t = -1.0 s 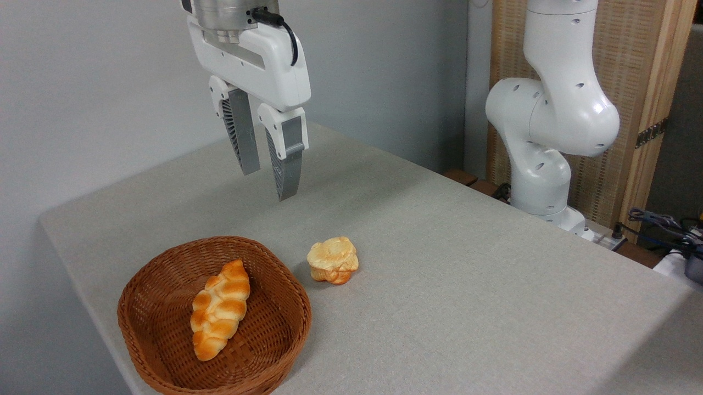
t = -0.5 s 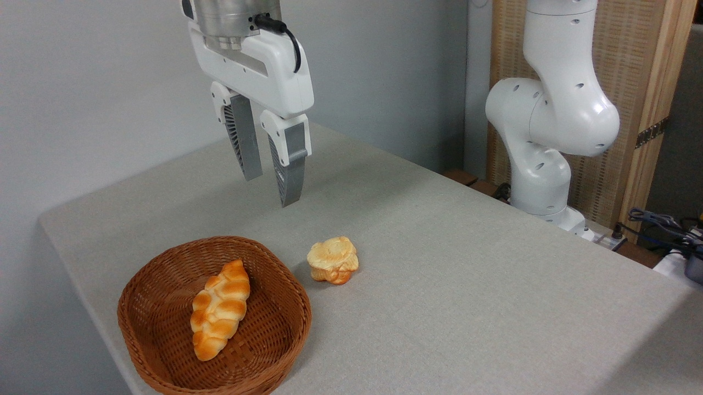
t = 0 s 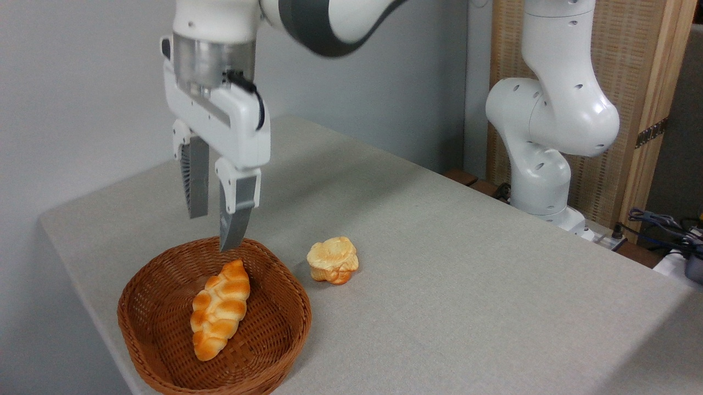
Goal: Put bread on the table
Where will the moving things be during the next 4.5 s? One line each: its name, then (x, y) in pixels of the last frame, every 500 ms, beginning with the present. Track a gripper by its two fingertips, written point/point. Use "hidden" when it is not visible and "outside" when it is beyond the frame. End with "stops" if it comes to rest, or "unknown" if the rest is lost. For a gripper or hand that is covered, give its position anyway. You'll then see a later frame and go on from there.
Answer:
braided bread loaf: (220, 309) (220, 309) (220, 309) (218, 309) (219, 309) (221, 314) (196, 302) (253, 218) (286, 213) (312, 228)
robot gripper: (198, 216)/(230, 249) (172, 258)/(215, 284) (184, 271)/(239, 283) (192, 294)/(248, 300) (190, 306)/(244, 313) (203, 307)/(236, 311) (181, 294)/(207, 298) (242, 208)/(260, 215) (269, 190)/(288, 202) (289, 188)/(310, 207)

